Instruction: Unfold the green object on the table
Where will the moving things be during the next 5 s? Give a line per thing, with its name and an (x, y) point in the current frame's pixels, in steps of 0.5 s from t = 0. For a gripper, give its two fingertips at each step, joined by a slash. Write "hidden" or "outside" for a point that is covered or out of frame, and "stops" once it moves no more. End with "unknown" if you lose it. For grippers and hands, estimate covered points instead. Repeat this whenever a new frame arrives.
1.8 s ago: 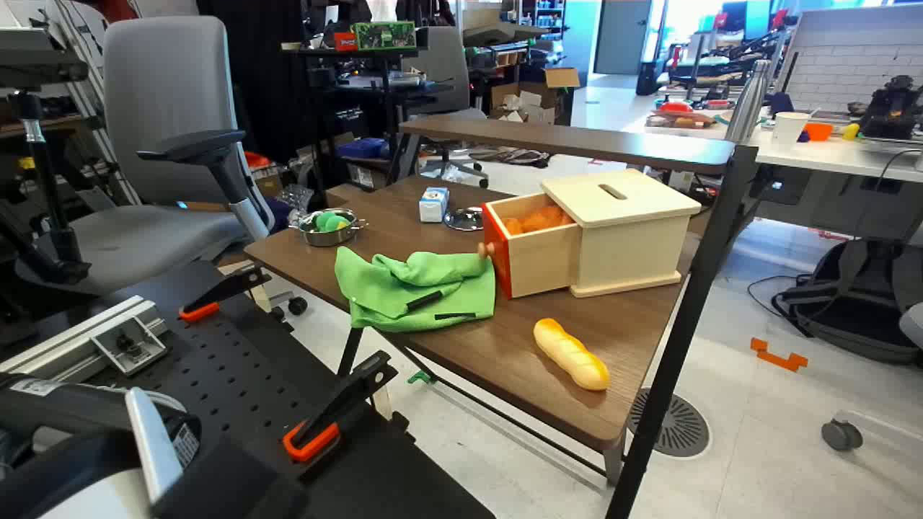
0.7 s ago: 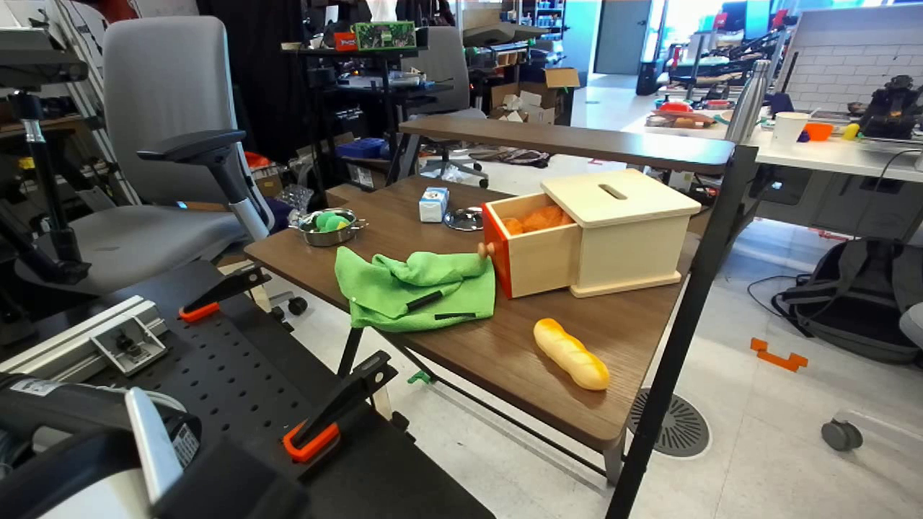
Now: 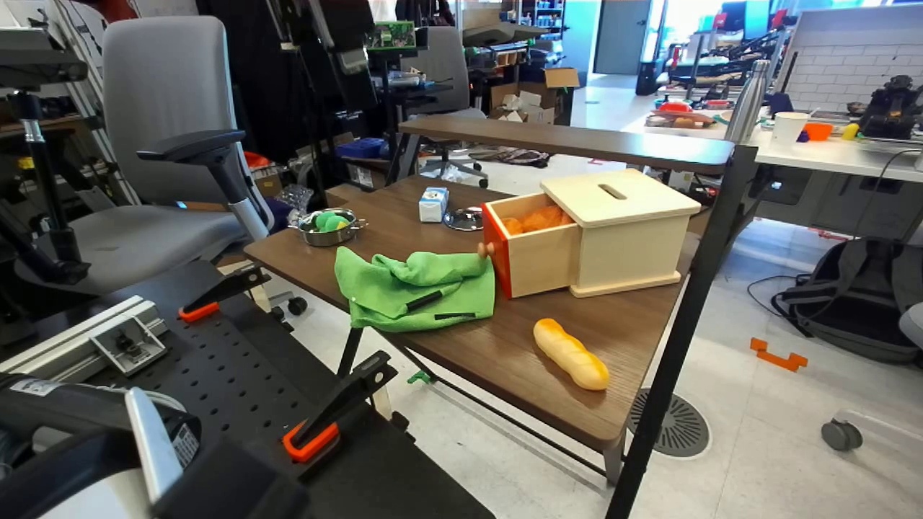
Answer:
gripper: (360, 108)/(328, 92) (408, 189)/(377, 165) (418, 249)/(387, 221) (423, 258)/(390, 229) (426, 283)/(393, 252) (431, 304)/(397, 274) (436, 317)/(401, 287) (443, 315)/(405, 287) (443, 324)/(412, 304) (442, 317)/(433, 312) (446, 319)/(433, 311)

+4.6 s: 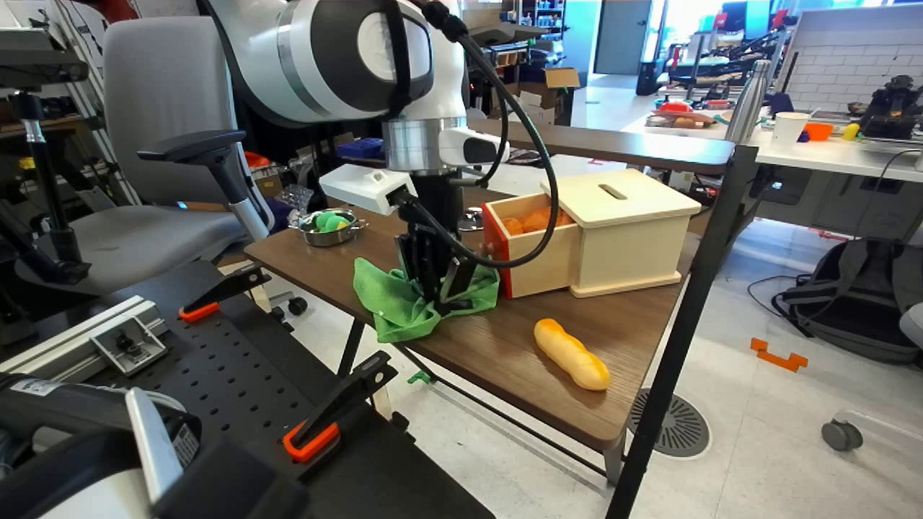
gripper: (441, 317)/(436, 313) (449, 320)/(432, 310) (459, 320)/(420, 297) (454, 313)/(413, 291) (443, 309)/(420, 297) (433, 303)/(432, 302) (441, 307)/(418, 295) (443, 299)/(405, 279) (432, 300)/(416, 291) (443, 303)/(414, 287) (442, 305)/(419, 292)

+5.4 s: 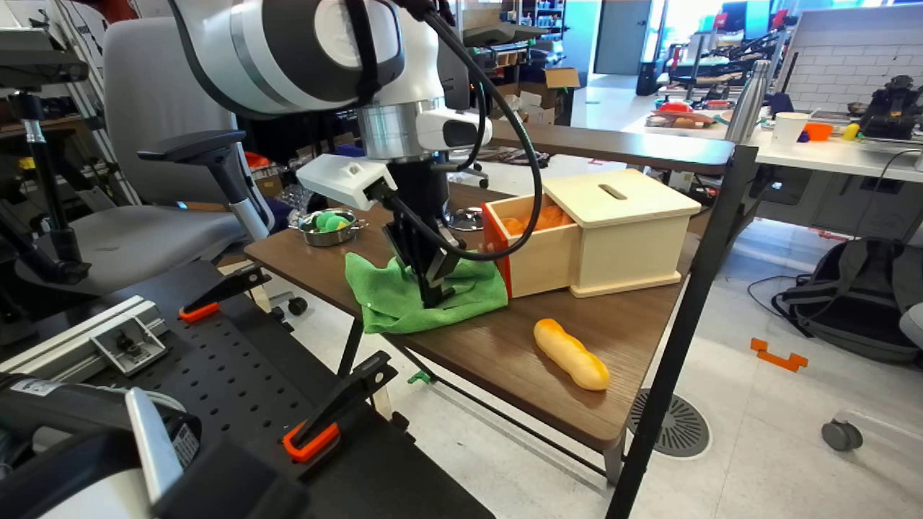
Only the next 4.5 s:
green cloth: (424, 291) (425, 290) (425, 290) (426, 284) (423, 268) (413, 247) (407, 237) (410, 244) stops
gripper: (433, 302)/(430, 300) (439, 308)/(438, 307) (434, 290)/(433, 289) (419, 256)/(418, 256) (392, 209)/(390, 209) (377, 172)/(376, 172) (386, 159)/(385, 158) (394, 188)/(393, 188) (399, 200)/(398, 200) (396, 212)/(389, 209)

